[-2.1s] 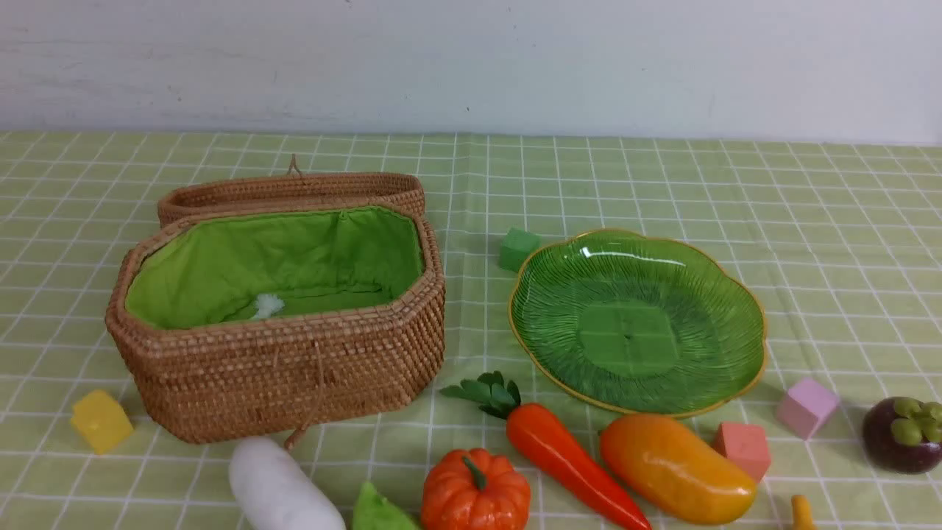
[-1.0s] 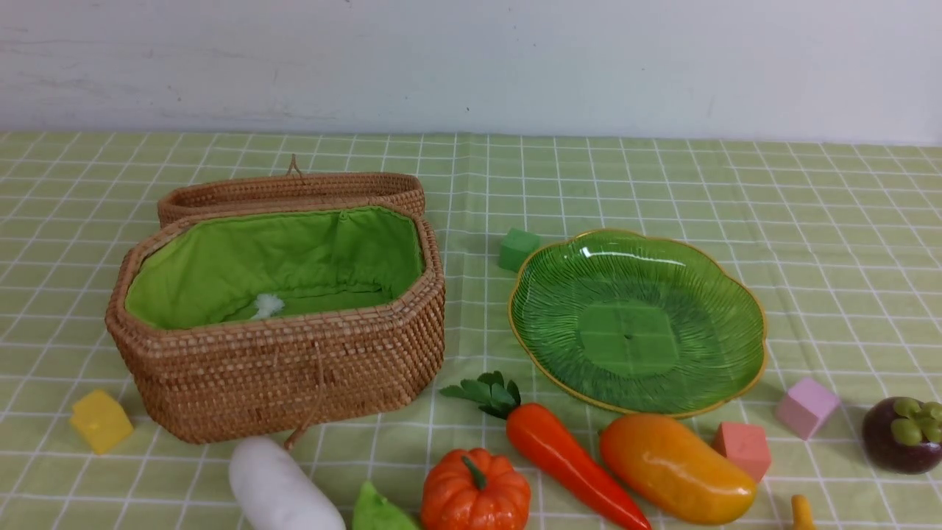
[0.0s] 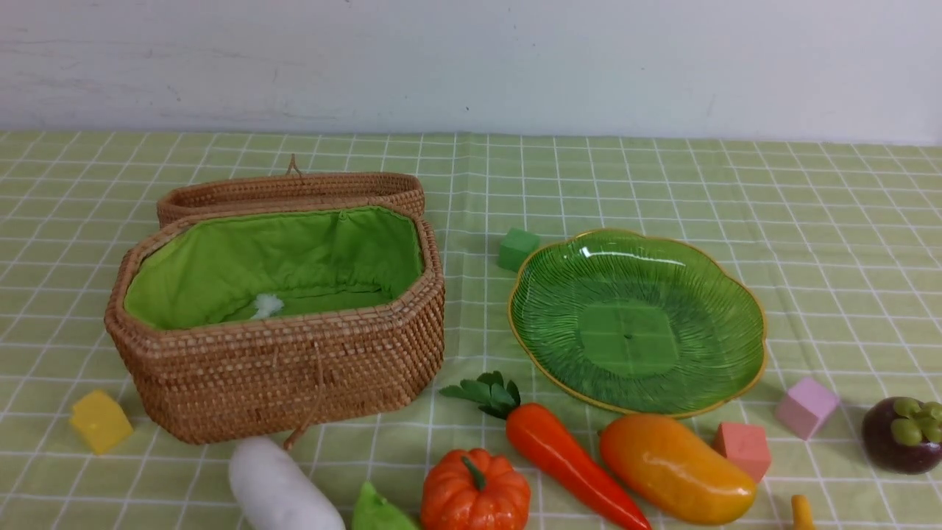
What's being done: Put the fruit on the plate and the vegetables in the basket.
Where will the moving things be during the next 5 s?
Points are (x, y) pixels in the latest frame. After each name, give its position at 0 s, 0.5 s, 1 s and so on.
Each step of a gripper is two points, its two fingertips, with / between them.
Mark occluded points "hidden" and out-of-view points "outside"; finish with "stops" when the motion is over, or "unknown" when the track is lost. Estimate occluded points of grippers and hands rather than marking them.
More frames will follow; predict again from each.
white radish: (287, 496) (287, 496) (287, 496) (287, 496) (284, 497) (275, 467) (282, 289) (296, 271) (315, 312) stops
robot's left gripper: outside outside (43, 479)/(83, 458) (168, 519)/(258, 475) (227, 491)/(299, 450) (222, 489)/(285, 460) (218, 220)/(277, 179) (229, 262)/(275, 221) (204, 220)/(286, 198) (293, 487)/(368, 451) outside/(426, 528)

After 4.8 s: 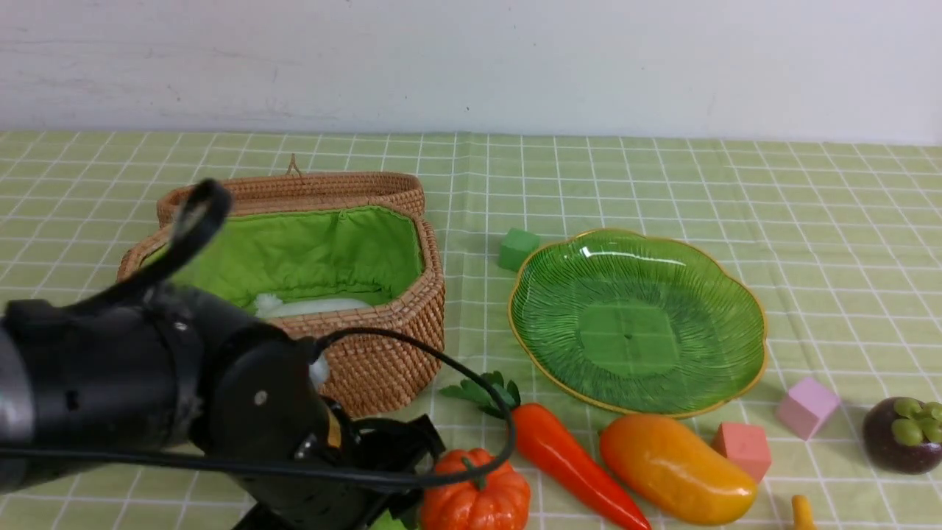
green bitter gourd: (383, 517) hidden (395, 359) (253, 249) (269, 287) (272, 296) (272, 296) hidden (272, 296) (278, 297) (283, 297)
orange pumpkin: (475, 493) (493, 489) (490, 490) (490, 490) (490, 490) (490, 490) (490, 490) (495, 493) (419, 228) (313, 275) (224, 308)
robot's left gripper: outside/(403, 517) outside (350, 360)/(401, 316) (223, 267)/(250, 216) (230, 242)/(283, 188) (405, 407)/(484, 432) (450, 464)/(518, 483) (492, 485)/(498, 486) (416, 217)/(419, 217) (255, 245)/(263, 243) (305, 228)/(381, 194)

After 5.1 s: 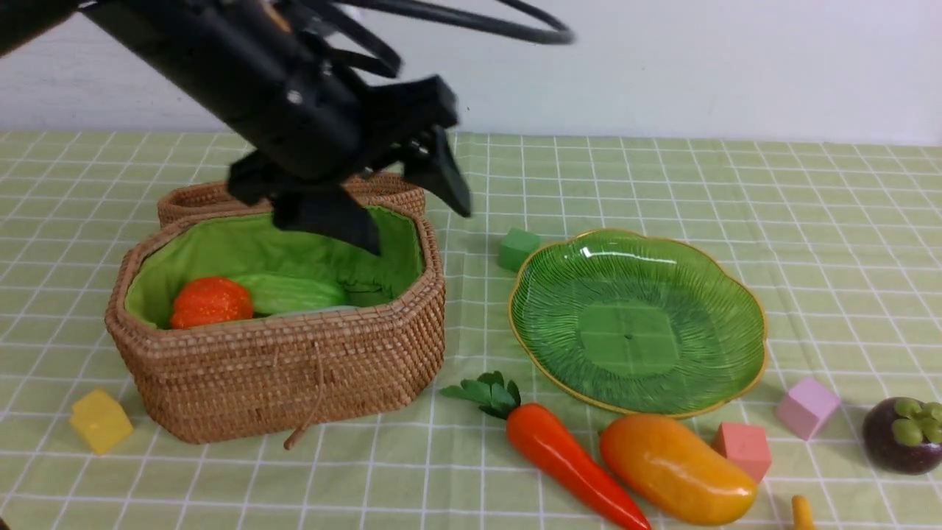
carrot with leaves: (559, 455) (560, 457) (519, 409) (449, 328) (380, 246) (288, 225) (293, 252) (302, 285) stops
robot's left gripper: (370, 236)/(455, 206) (544, 464)/(612, 428) (543, 482)/(601, 444) (549, 488)/(585, 467) (504, 353)/(554, 348) (209, 227)/(245, 197) (276, 248)/(323, 197) (196, 151)/(238, 124) (49, 373)/(49, 373) outside outside

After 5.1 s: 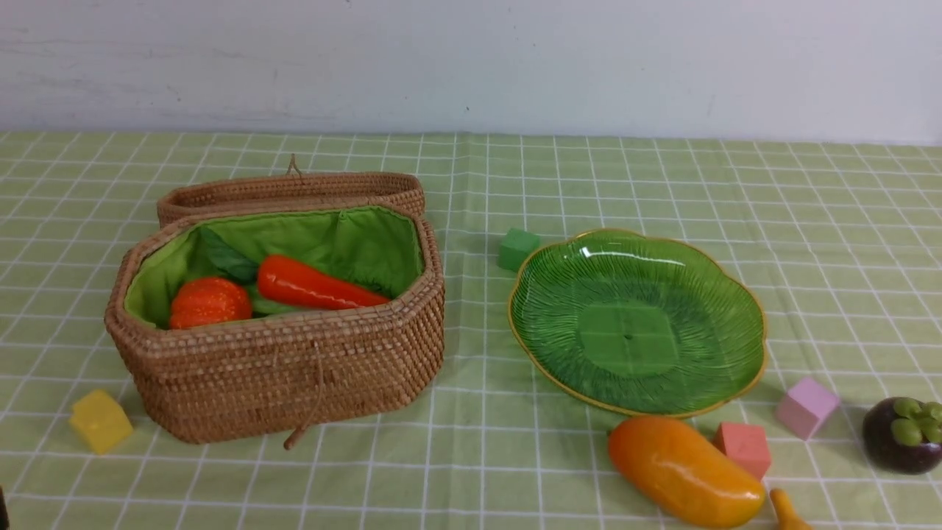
purple mangosteen: (902, 434) (902, 434) (902, 434) (902, 434) (902, 434) (902, 434) (902, 434) (902, 434) (902, 434) (885, 347) (836, 224)
robot's right gripper: outside outside outside outside outside outside outside outside (876, 404)/outside (874, 409)/outside (774, 184)/(842, 208)

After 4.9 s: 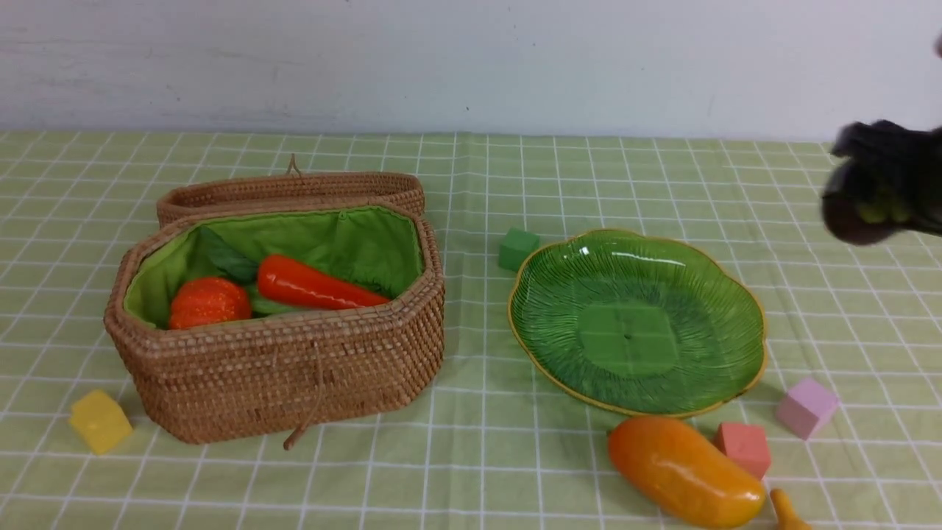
orange mango: (684, 471) (684, 471) (684, 471) (684, 471) (681, 484) (577, 274) (586, 289) (595, 303) (592, 303) (589, 300) (583, 306)
purple mangosteen: (861, 208) (671, 327) (651, 342) (655, 337) (655, 340) (664, 344) (668, 344) (671, 344) (673, 345) (674, 346) hidden
yellow banana: (790, 515) (790, 515) (790, 515) (790, 515) (790, 515) (790, 515) (790, 515) (790, 515) (790, 515) hidden (606, 324)
robot's right gripper: (840, 188)/(912, 216) (637, 309)/(706, 319) (696, 341)/(772, 327) (652, 471)/(705, 436) (642, 502)/(688, 469) (543, 276)/(594, 262) (535, 290)/(589, 282) (609, 310)/(666, 279) outside/(770, 520) outside (663, 488)/(664, 446)

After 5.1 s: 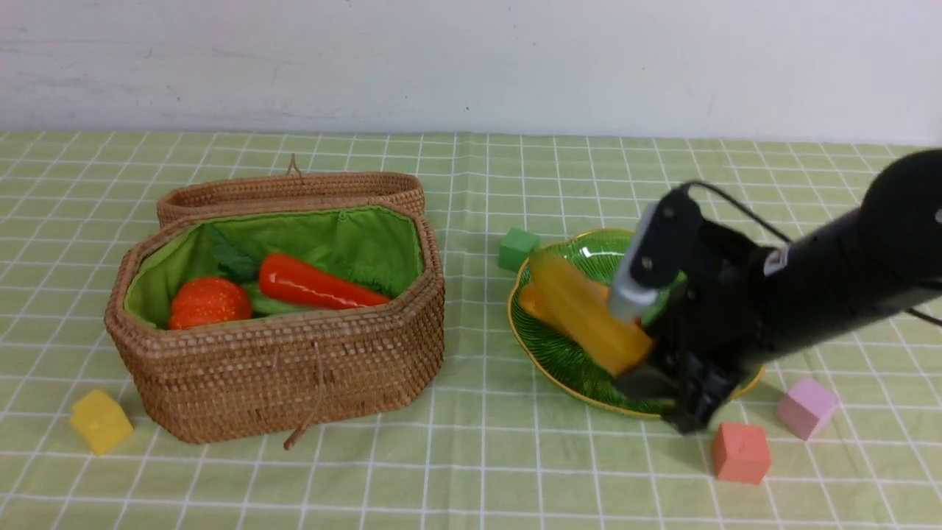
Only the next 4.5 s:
yellow banana: (606, 324) (696, 275) (690, 268) (673, 312) (664, 310) stops
robot's right gripper: (628, 408)/(638, 372) (664, 287)/(691, 279) (662, 285)/(689, 273) (683, 241)/(728, 218) (871, 266)/(886, 258) outside outside outside stops

